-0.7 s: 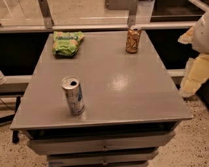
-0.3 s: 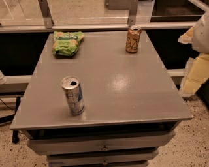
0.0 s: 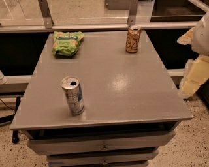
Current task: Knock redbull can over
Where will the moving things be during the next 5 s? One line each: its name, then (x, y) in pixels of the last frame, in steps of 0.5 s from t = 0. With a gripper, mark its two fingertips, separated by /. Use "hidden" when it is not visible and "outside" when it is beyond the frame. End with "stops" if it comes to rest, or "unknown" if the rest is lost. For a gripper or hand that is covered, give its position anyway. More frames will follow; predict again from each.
silver and blue Red Bull can: (73, 96) (73, 96) (73, 96) (73, 96) (73, 96) (73, 96) (73, 96) (73, 94) (73, 92) (73, 87) (72, 73)
robot gripper: (178, 41)/(181, 96) (160, 50)/(160, 104) (136, 59)/(133, 112) (121, 58)/(116, 112) (116, 59)/(108, 114) (111, 63)/(100, 117) (97, 73)/(82, 123) (92, 69)/(75, 116) (86, 66)/(68, 109) (84, 57)/(65, 97) (91, 40)/(73, 76)

